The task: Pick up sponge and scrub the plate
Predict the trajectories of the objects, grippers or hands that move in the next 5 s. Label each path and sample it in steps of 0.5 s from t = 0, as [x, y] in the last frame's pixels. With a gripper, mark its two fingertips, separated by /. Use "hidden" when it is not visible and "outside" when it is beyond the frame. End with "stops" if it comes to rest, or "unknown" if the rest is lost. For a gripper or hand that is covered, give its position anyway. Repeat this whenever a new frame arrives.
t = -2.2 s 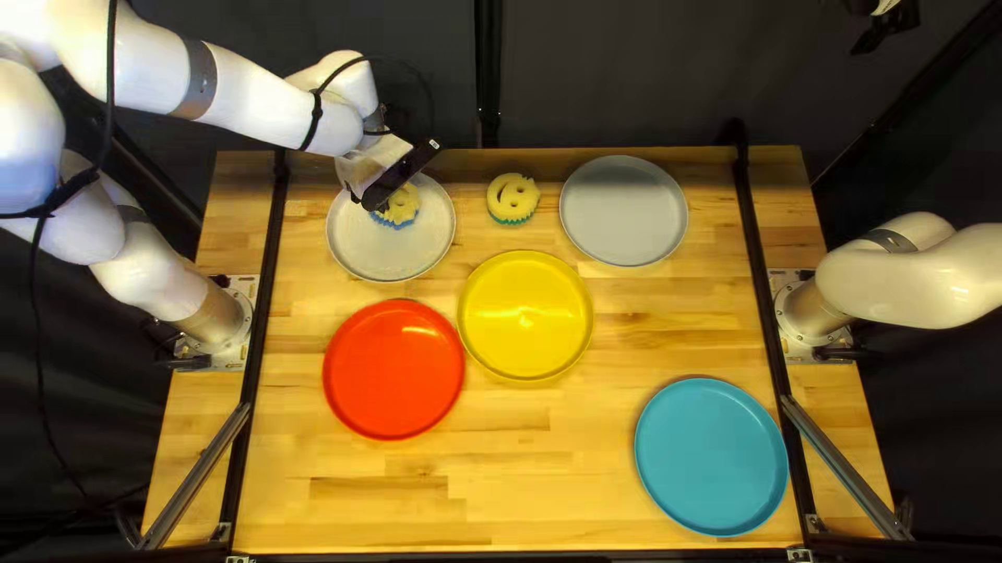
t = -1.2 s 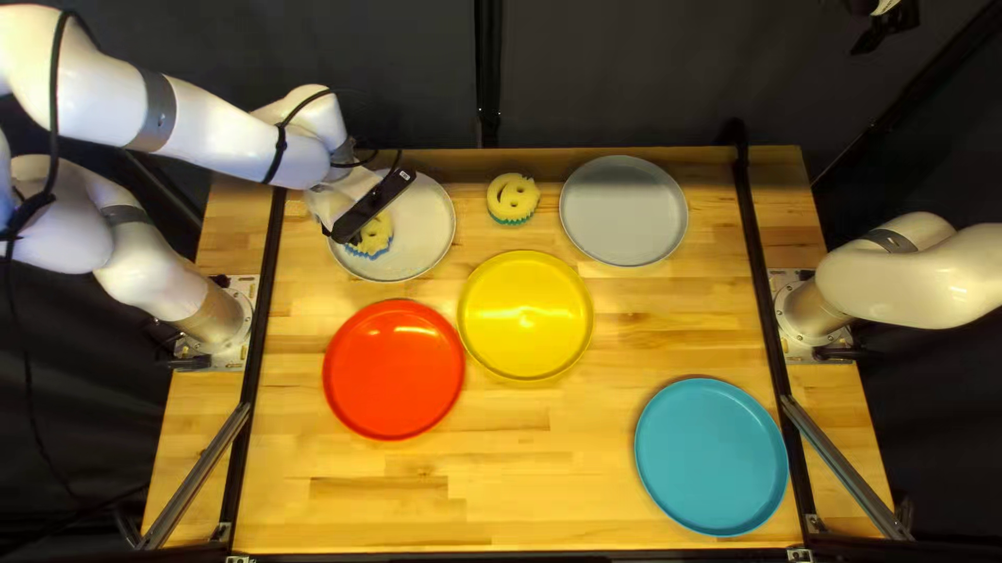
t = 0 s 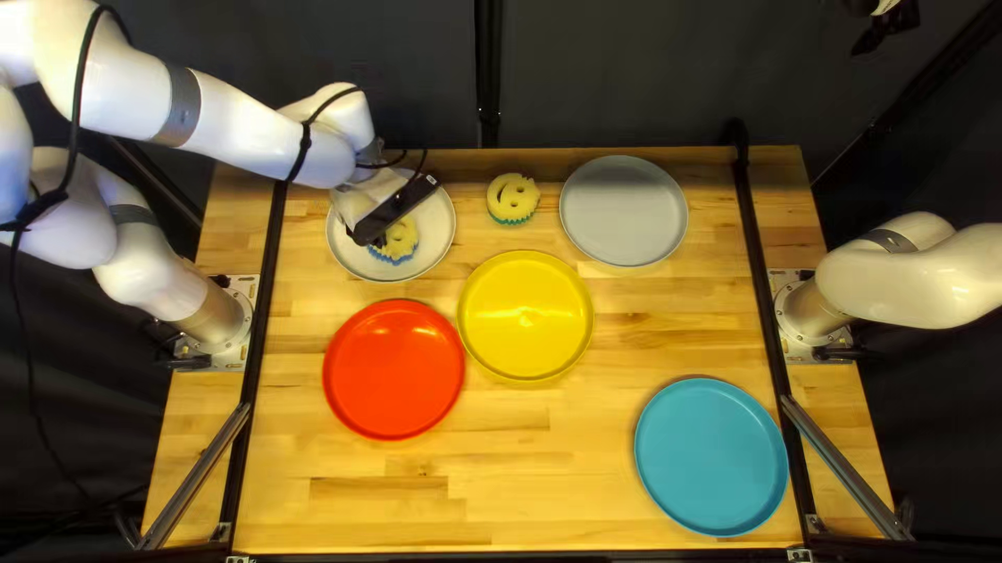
yellow and blue smiley sponge: [393, 238] [393, 230] [401, 213] [408, 220] [420, 252] [431, 266] [443, 280] [462, 312] [482, 351] [509, 407] [516, 448]
left gripper: [379, 244]/[393, 228] [379, 235]/[393, 221] [387, 217]/[401, 203] [394, 225]/[408, 211] [406, 257]/[420, 242] [417, 268]/[432, 256] [428, 280]/[445, 269] [447, 312]/[464, 301] [467, 349]/[486, 340] [493, 409]/[512, 400] [500, 451]/[519, 442]

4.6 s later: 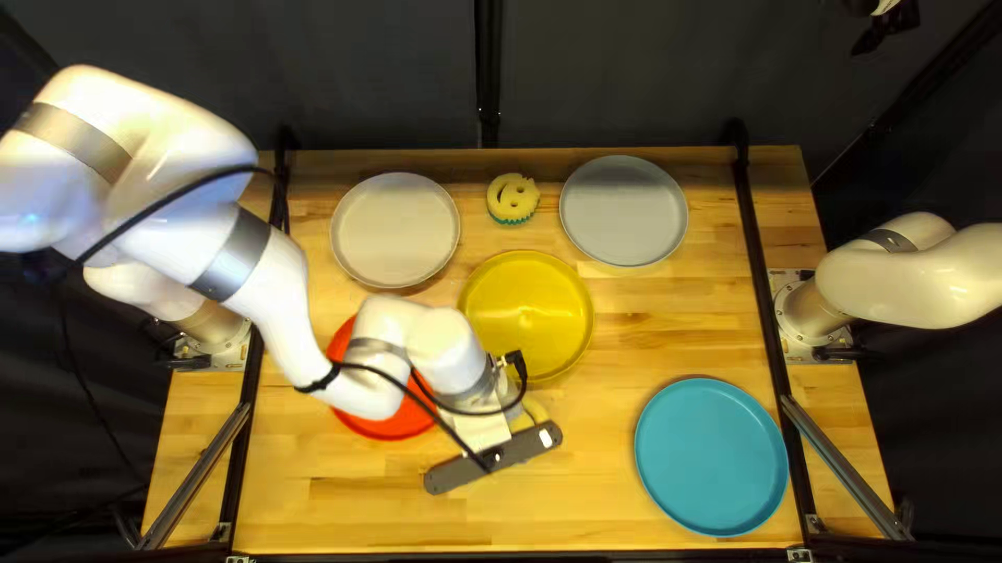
yellow and blue smiley sponge: [518, 427] [515, 456] stops
left gripper: [501, 432]/[520, 422] [499, 459]/[518, 449] [485, 463]/[528, 447] [420, 353]/[468, 326] [351, 247]/[402, 210] [275, 156]/[318, 116] [238, 74]/[269, 37] [228, 55]/[228, 16] [227, 55]/[219, 16] stops
right gripper: [853, 53]/[845, 12] [853, 53]/[845, 12] [853, 53]/[845, 12] [853, 53]/[845, 12] [853, 53]/[845, 12] [853, 53]/[845, 12] [853, 53]/[845, 12] [853, 53]/[845, 12] [848, 62]/[833, 16] [825, 82]/[800, 28] [728, 129]/[706, 82]

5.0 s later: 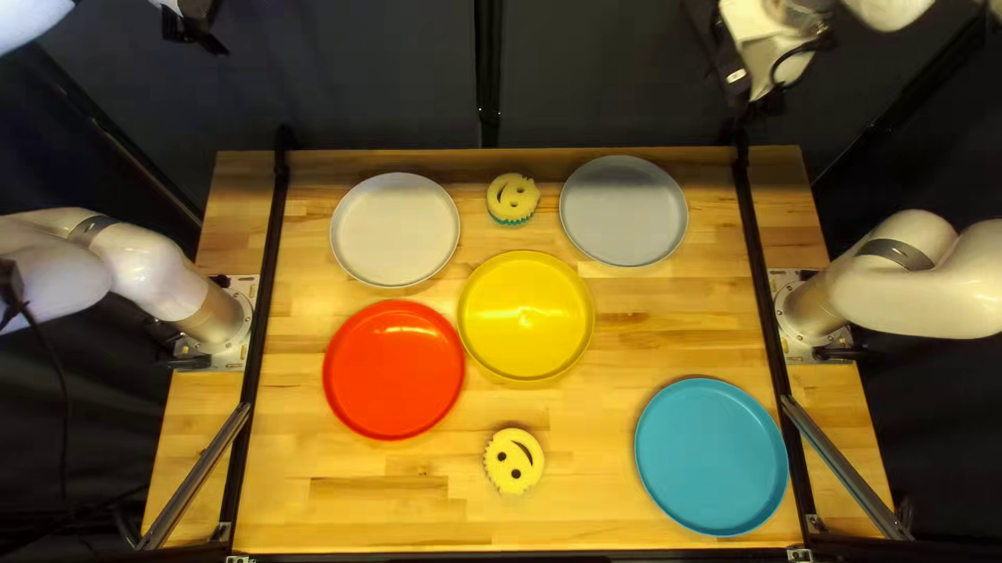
yellow and green smiley sponge: [512, 199] [512, 199] [512, 199] [512, 199] [512, 199] [512, 199] [512, 199] [512, 199] [512, 199] [525, 193] [540, 187]
right gripper: [736, 125]/[714, 78] [635, 167]/[618, 128] [618, 172]/[601, 135] [584, 187]/[568, 153] [562, 183]/[549, 151] [543, 180]/[533, 151] [532, 183]/[523, 154] [522, 186]/[514, 160] [520, 190]/[515, 170] [532, 184]/[526, 167] [546, 175]/[540, 161]

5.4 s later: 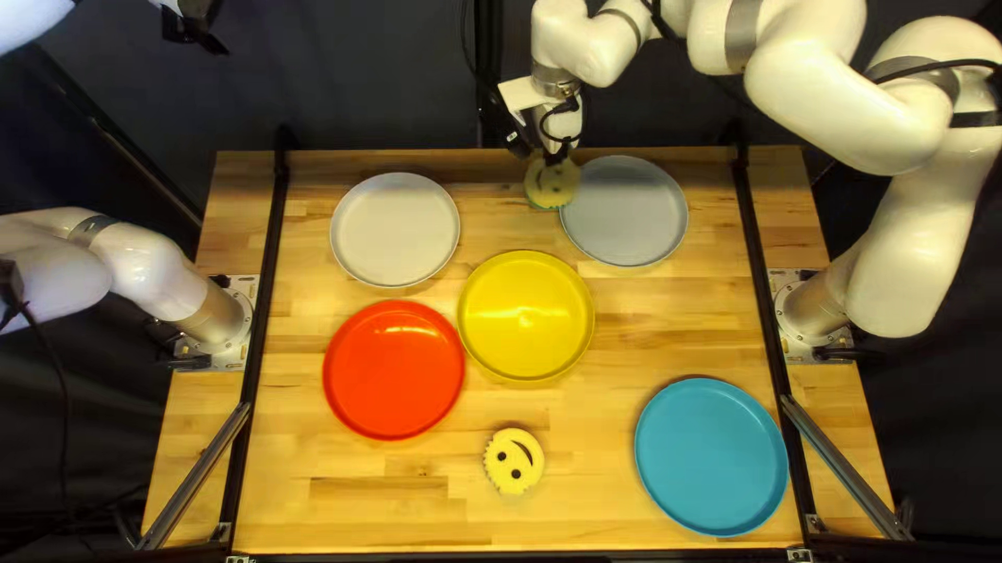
yellow and green smiley sponge: [551, 183] [587, 193] [603, 210] [610, 226] [605, 201] [599, 189] [599, 203] [608, 206] [615, 189] [618, 189] [628, 211]
right gripper: [556, 169]/[549, 156] [590, 181]/[584, 167] [608, 199]/[601, 185] [617, 217]/[610, 203] [610, 192]/[604, 178] [604, 179]/[598, 165] [605, 194]/[599, 180] [615, 197]/[608, 183] [622, 179]/[615, 165] [624, 178]/[618, 164] [636, 200]/[630, 186]

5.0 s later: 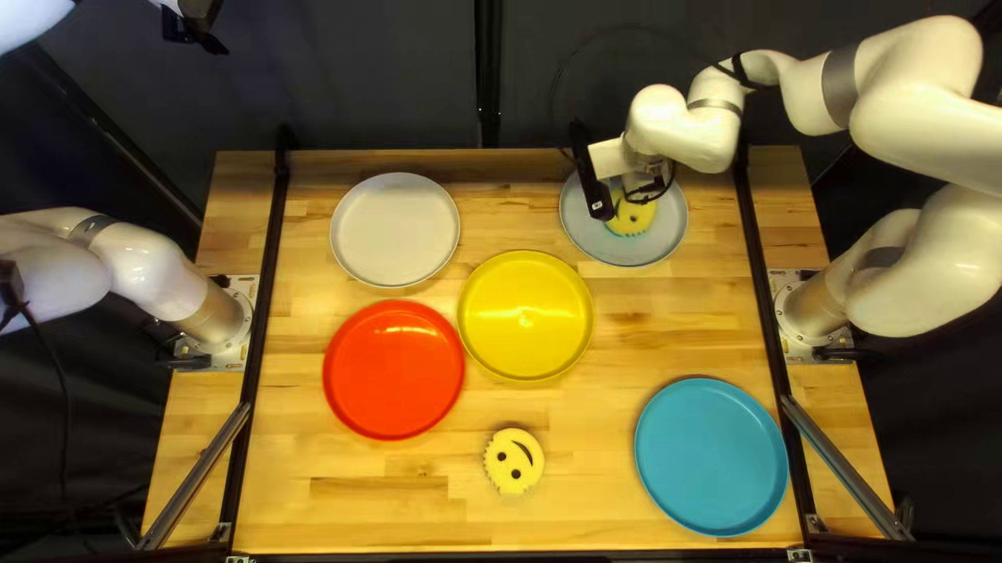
yellow and green smiley sponge: [629, 213] [638, 220] [642, 199] [647, 190] [653, 203] [658, 215] [631, 187] [624, 190] [634, 213] [642, 223] [633, 215]
right gripper: [637, 202]/[631, 188] [646, 211]/[640, 197] [649, 188]/[643, 174] [655, 179]/[648, 165] [661, 192]/[653, 179] [666, 204]/[656, 191] [641, 176]/[631, 164] [633, 179]/[624, 166] [644, 203]/[634, 190] [652, 212]/[642, 200] [642, 202]/[633, 190]

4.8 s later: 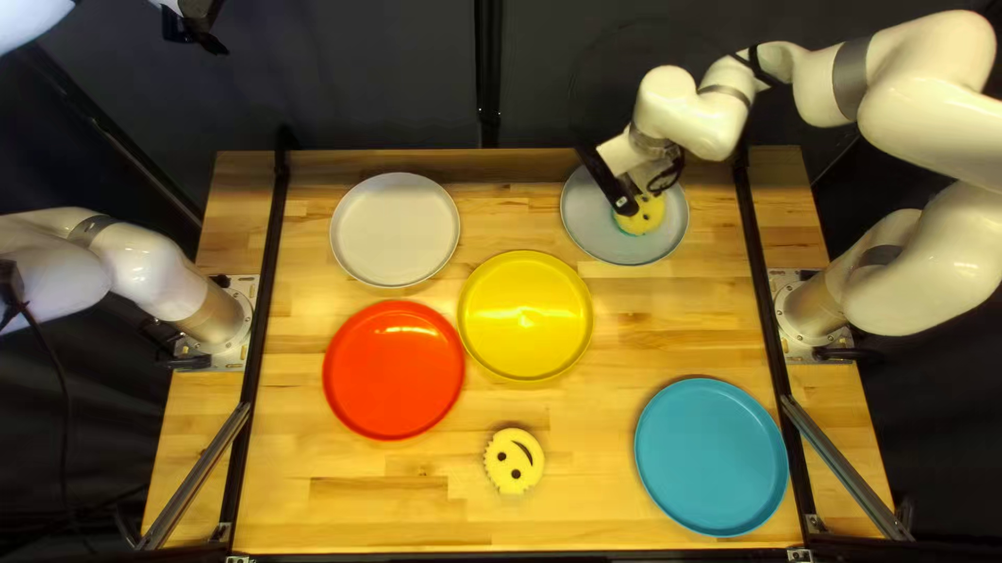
yellow and green smiley sponge: [637, 211] [628, 219] [629, 274] [633, 305] [637, 336] [652, 393] [677, 439] [686, 445] [686, 450] hidden hidden
right gripper: [647, 200]/[637, 188] [638, 205]/[628, 192] [639, 261]/[629, 249] [643, 294]/[633, 282] [647, 328]/[636, 315] [662, 388]/[651, 375] [686, 440]/[675, 427] [695, 447]/[684, 435] [694, 454]/[683, 441] [709, 475]/[698, 462] [733, 489]/[722, 477]

